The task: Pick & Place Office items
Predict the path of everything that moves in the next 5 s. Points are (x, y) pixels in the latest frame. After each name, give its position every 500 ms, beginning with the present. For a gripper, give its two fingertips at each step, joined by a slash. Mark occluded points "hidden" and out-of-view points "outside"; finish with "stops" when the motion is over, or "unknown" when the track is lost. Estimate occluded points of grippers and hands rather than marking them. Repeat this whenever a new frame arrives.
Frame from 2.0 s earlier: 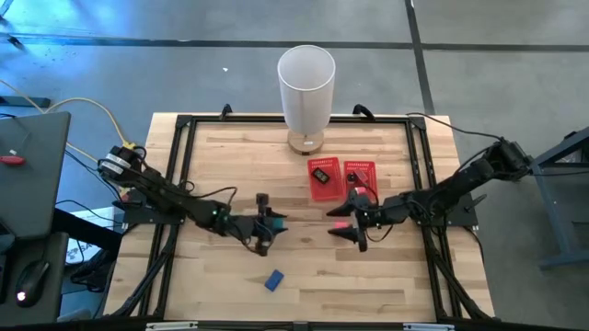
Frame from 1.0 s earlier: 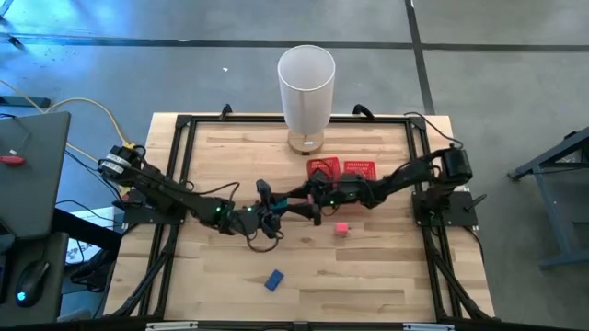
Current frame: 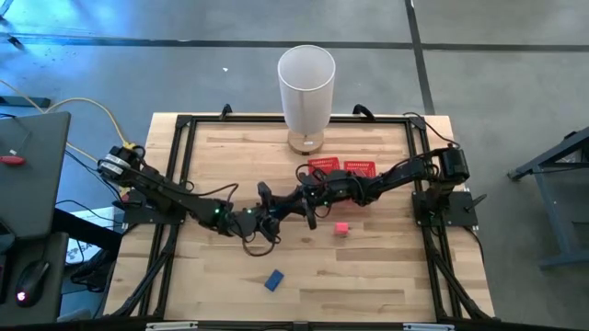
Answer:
teal rectangular eraser: (281, 207) (281, 208) (283, 201) (303, 190) (323, 178) hidden hidden hidden hidden hidden (323, 177)
robot's left gripper: (293, 197)/(294, 205) (295, 203)/(295, 216) (293, 208)/(295, 223) stops
robot's right gripper: (279, 210)/(279, 206) (280, 214)/(280, 212) (284, 206)/(284, 204) (304, 194)/(305, 191) (324, 182)/(325, 179) (329, 176)/(330, 173) (325, 177)/(326, 175) (326, 178)/(327, 174) (322, 185)/(324, 176) (317, 188)/(322, 173) (342, 224)/(341, 208)

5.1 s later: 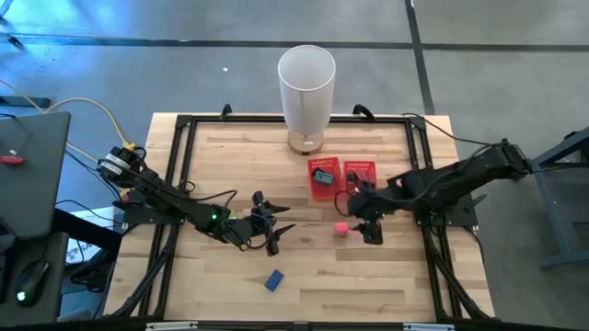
small pink block: (341, 228) (341, 228) (341, 228) (341, 228) (341, 228) (341, 228) (341, 228) (341, 228) (333, 228) (324, 229) (316, 228)
robot's right gripper: (351, 229)/(349, 213) (360, 240)/(359, 224) (359, 244)/(360, 228) (361, 253)/(363, 239) (361, 239)/(362, 225) (353, 233)/(355, 218) (347, 235)/(346, 221) (342, 238)/(341, 224) (341, 238)/(340, 230) (325, 241)/(324, 232) (313, 234)/(312, 224)

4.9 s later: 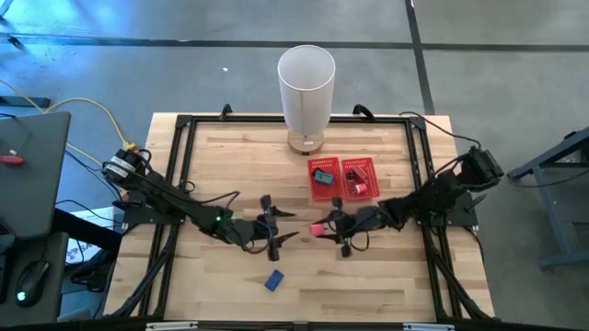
small pink block: (318, 229) (309, 225) (307, 223) (307, 222) (303, 229) (299, 239) (297, 247) (302, 249) (304, 245) stops
robot's left gripper: (297, 215)/(300, 231) (299, 216)/(301, 231) (303, 213)/(305, 229) (305, 212)/(306, 226) (305, 217)/(305, 226) (297, 222)/(297, 231) (297, 242)/(295, 251) (303, 245)/(299, 253) (304, 240)/(301, 248) stops
robot's right gripper: (316, 236)/(314, 227) (305, 229)/(304, 220) (305, 229)/(303, 220) (305, 229)/(303, 220) (305, 231)/(303, 219) (311, 236)/(309, 222) (311, 236)/(308, 224) (309, 240)/(305, 230) (309, 252)/(303, 242) (306, 255)/(301, 245) (305, 253)/(301, 246)

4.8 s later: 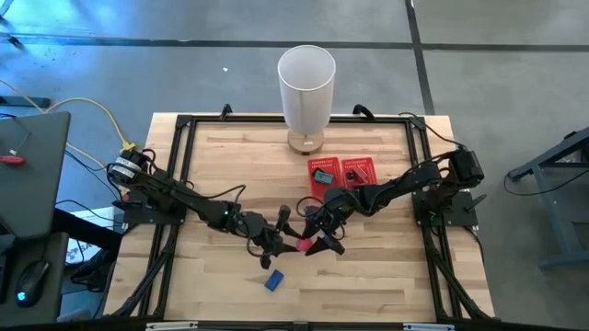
small pink block: (304, 245) (304, 242) (304, 239) (331, 211) hidden hidden hidden hidden (359, 192) hidden hidden
robot's left gripper: (305, 240)/(301, 249) (305, 239)/(301, 249) (308, 237)/(303, 253) (305, 240)/(302, 257) (303, 235)/(301, 252) (302, 235)/(300, 252) (301, 235)/(299, 252) (301, 232)/(299, 248) (282, 226)/(280, 242) (262, 233)/(263, 248) (254, 248)/(257, 262)
robot's right gripper: (306, 255)/(300, 245) (305, 253)/(300, 245) (304, 248)/(301, 240) (329, 219)/(330, 209) (354, 187)/(360, 181) (353, 191)/(359, 185) (352, 196)/(361, 184) (353, 183)/(364, 171) (351, 183)/(363, 171) (342, 196)/(353, 182) (341, 196)/(351, 182)

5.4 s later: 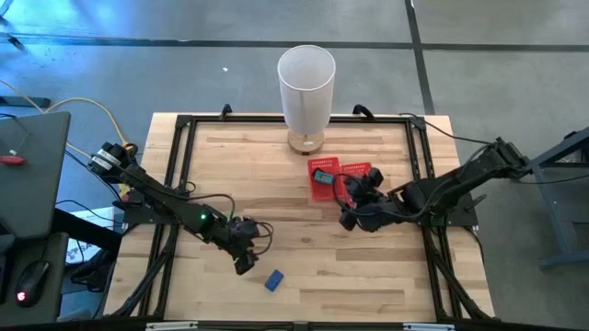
robot's left gripper: (254, 246)/(258, 259) (244, 244)/(250, 256) (248, 265)/(251, 281) (247, 275)/(254, 292) (255, 279)/(266, 293) (256, 282)/(266, 297) (256, 287)/(263, 300) (258, 293)/(265, 306) (262, 288)/(270, 300) (266, 284)/(275, 296) (268, 282)/(277, 293)
robot's right gripper: (334, 198)/(343, 183) (336, 214)/(344, 199) (336, 248)/(343, 232) (339, 281)/(342, 263) (343, 292)/(344, 273) (343, 292)/(345, 273) (339, 291)/(341, 272) stops

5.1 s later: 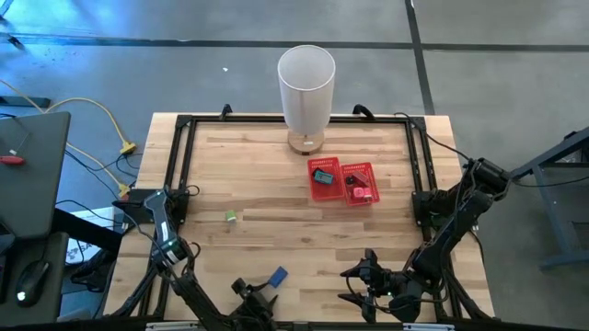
blue rectangular eraser: (277, 277) (277, 277) (277, 277) (277, 277) (277, 276) (277, 275) (286, 280) (300, 291) (314, 302) (323, 308) (326, 310)
robot's left gripper: (268, 282)/(276, 293) (263, 283)/(272, 293) (260, 281)/(269, 290) (261, 278)/(271, 288) (267, 270)/(277, 280) (271, 264)/(281, 274) (273, 266)/(279, 272) (282, 269)/(287, 277) (318, 305)/(319, 317) (327, 300)/(329, 312) (328, 302)/(330, 314)
robot's right gripper: (339, 295)/(341, 277) (339, 296)/(341, 278) (340, 297)/(342, 278) (340, 297)/(342, 278) (340, 297)/(342, 278) (340, 297)/(342, 278) (340, 297)/(342, 278) (336, 303)/(337, 284) (331, 321)/(327, 298) stops

